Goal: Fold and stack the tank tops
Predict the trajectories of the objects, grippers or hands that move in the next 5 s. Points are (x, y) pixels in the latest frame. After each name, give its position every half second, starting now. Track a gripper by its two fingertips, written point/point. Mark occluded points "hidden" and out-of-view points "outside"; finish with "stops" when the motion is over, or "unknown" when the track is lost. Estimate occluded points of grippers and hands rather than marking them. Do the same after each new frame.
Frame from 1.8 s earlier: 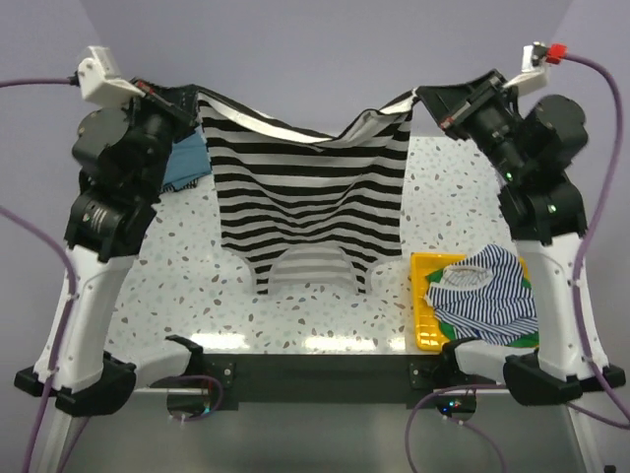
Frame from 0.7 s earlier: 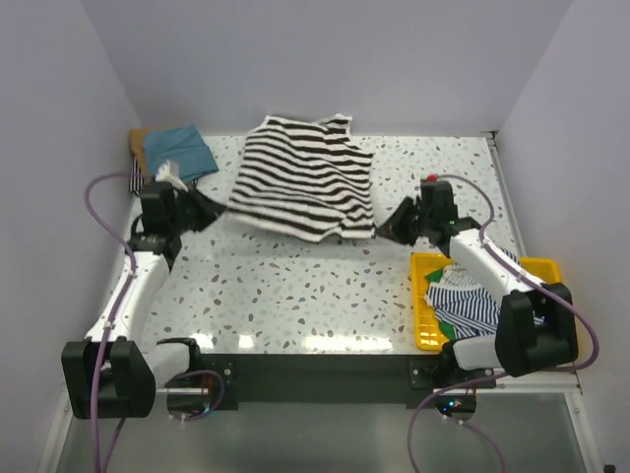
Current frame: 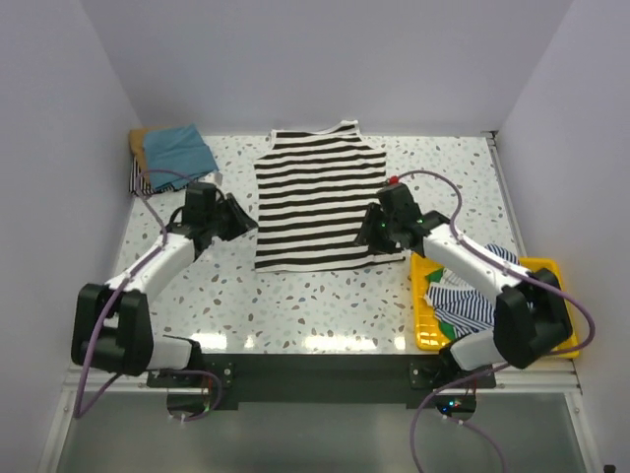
black and white striped tank top: (323, 200) (325, 200) (325, 200) (322, 206) (318, 216) (315, 227) (316, 230) (316, 231) (292, 240) (283, 241) (297, 245)
robot's left gripper: (250, 227)/(255, 224) (233, 187)/(237, 183) (200, 158)/(205, 154) (204, 164)/(208, 159) (208, 181)/(212, 176) (226, 225)/(231, 219) (228, 214)/(234, 209) (231, 209)/(232, 208) (212, 197)/(212, 197) (212, 180)/(212, 180) (256, 187)/(256, 187)
robot's right gripper: (356, 242)/(369, 246) (273, 251)/(282, 250) (258, 266)/(266, 264) (254, 275)/(264, 272) (256, 283)/(256, 283) (271, 307)/(271, 307) (280, 314)/(280, 314) (278, 312)/(278, 312) (235, 312)/(235, 312) (241, 305)/(241, 305) (276, 310)/(276, 310)

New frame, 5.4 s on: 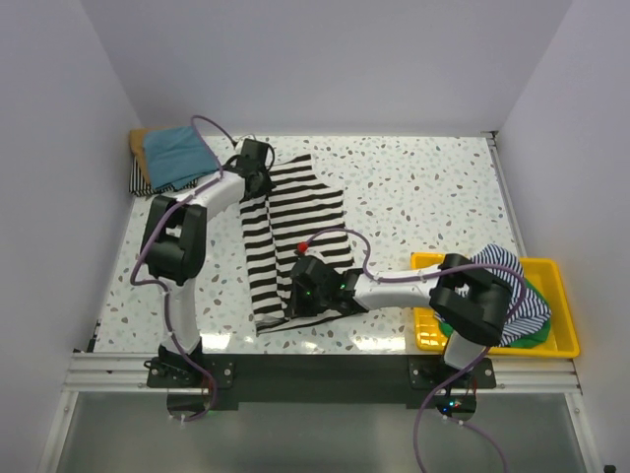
robot's left gripper: (267, 190)/(267, 190) (270, 195)/(272, 195) (264, 184)/(279, 178) (299, 188)/(312, 185) (334, 189)/(348, 186) (339, 193)/(347, 191) (340, 192)/(341, 191) (338, 186)/(338, 186) (325, 181)/(325, 181) (345, 174)/(355, 172) (348, 191)/(360, 191)
robot's right gripper: (286, 314)/(286, 314) (287, 314)/(288, 314) (301, 297)/(320, 296) (356, 297)/(371, 298) (364, 303)/(377, 304) (362, 300)/(374, 302) (361, 303)/(370, 305) (374, 303)/(374, 303) (366, 304)/(366, 304) (364, 307)/(364, 307) (367, 310)/(367, 310)

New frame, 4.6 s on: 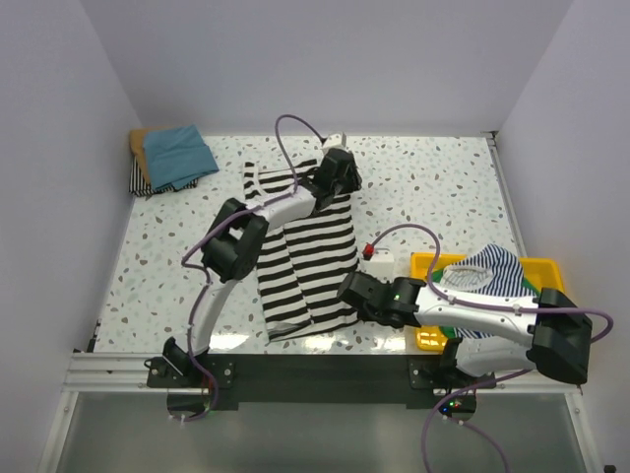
black and white striped tank top: (304, 251) (305, 251) (306, 251) (306, 251) (300, 251) (291, 250) stops
robot's left gripper: (349, 181)/(360, 179) (347, 193)/(359, 192) (345, 194)/(353, 194) (348, 194)/(348, 194) (331, 174)/(331, 174) (294, 190)/(294, 190) (281, 192)/(281, 192) (278, 193)/(278, 193) (268, 188)/(282, 182) (239, 268)/(254, 260) (255, 309)/(268, 302)
robot's right gripper: (365, 307)/(365, 307) (367, 310)/(367, 310) (368, 312)/(368, 312) (368, 310)/(368, 310) (351, 308)/(351, 308) (319, 316)/(319, 316) (309, 318)/(309, 318) (304, 321)/(304, 321) (301, 307)/(317, 303) (328, 306)/(345, 303) (324, 317)/(340, 314)

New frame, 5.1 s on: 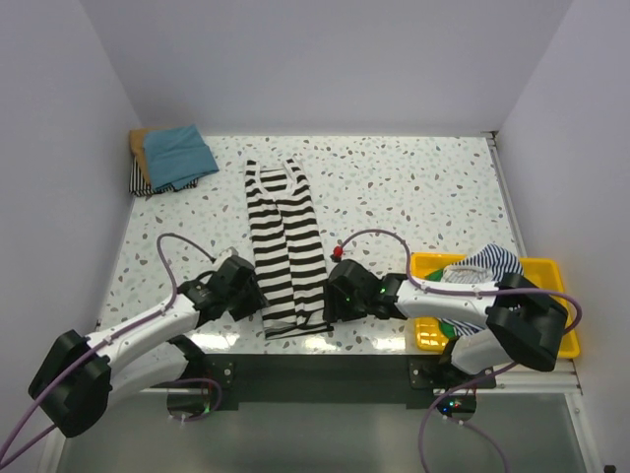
black and white striped tank top: (288, 251) (288, 251) (288, 253) (291, 265) (290, 244) (290, 228) (290, 219) stops
robot's left gripper: (255, 310)/(268, 303) (258, 323)/(269, 316) (269, 329)/(272, 328) (262, 344)/(262, 344) (260, 301)/(260, 301) (262, 240)/(262, 240) (261, 213)/(262, 213) (248, 200)/(258, 192) (269, 225)/(269, 225) (278, 214)/(278, 214) (274, 196)/(276, 194)
robot's right gripper: (324, 317)/(340, 314) (322, 318)/(333, 316) (328, 319)/(329, 319) (328, 338)/(328, 338) (325, 297)/(325, 297) (319, 245)/(319, 245) (316, 212)/(317, 213) (316, 205)/(331, 206) (310, 226)/(314, 225) (306, 214)/(310, 214) (311, 201)/(319, 200)

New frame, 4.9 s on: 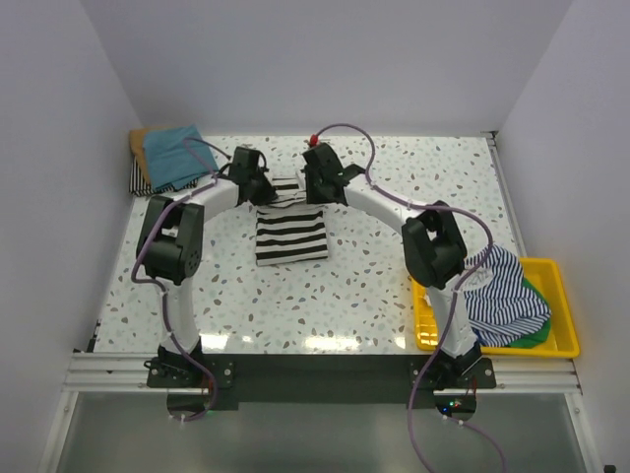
black and white striped tank top: (290, 219) (290, 219) (290, 219) (290, 219) (290, 219) (290, 219) (290, 219) (290, 219) (290, 219) (304, 259) (304, 255)
robot's left gripper: (274, 197)/(276, 195) (263, 175)/(267, 172) (265, 211)/(267, 210) (269, 196)/(272, 194) (262, 190)/(269, 185) (241, 223)/(252, 215) (245, 258)/(259, 250) (253, 262)/(265, 254) (260, 258)/(260, 258) (261, 287)/(261, 287) (266, 257)/(266, 257)
robot's right gripper: (311, 199)/(318, 199) (305, 196)/(314, 195) (306, 195)/(313, 195) (307, 185)/(320, 185) (325, 235)/(339, 236) (326, 250)/(341, 254) (319, 255)/(333, 260) (315, 258)/(323, 261) (319, 260)/(319, 260) (324, 308)/(324, 308) (330, 276)/(331, 276)

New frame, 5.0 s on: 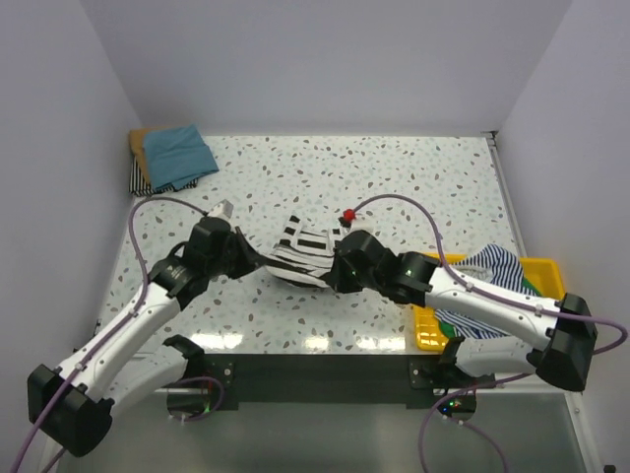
black and white striped tank top: (304, 255) (316, 224) (318, 216) (306, 255) (296, 286) (301, 268) (305, 256) (309, 224) (312, 227) (312, 227) (290, 275)
robot's left gripper: (265, 261)/(265, 261) (291, 201)/(291, 201) (300, 189)/(300, 189) (282, 244)/(282, 244) (264, 258)/(264, 258) (262, 245)/(262, 245) (269, 233)/(269, 233) (283, 193)/(285, 192) (270, 180)/(279, 174) (267, 212)/(275, 206) (252, 224)/(261, 217)
robot's right gripper: (329, 279)/(329, 279) (351, 223)/(351, 223) (350, 209)/(351, 209) (335, 251)/(335, 251) (331, 278)/(331, 278) (333, 263)/(333, 263) (335, 249)/(335, 249) (343, 209)/(345, 209) (343, 199)/(365, 203) (330, 228)/(346, 226) (296, 293)/(311, 293)

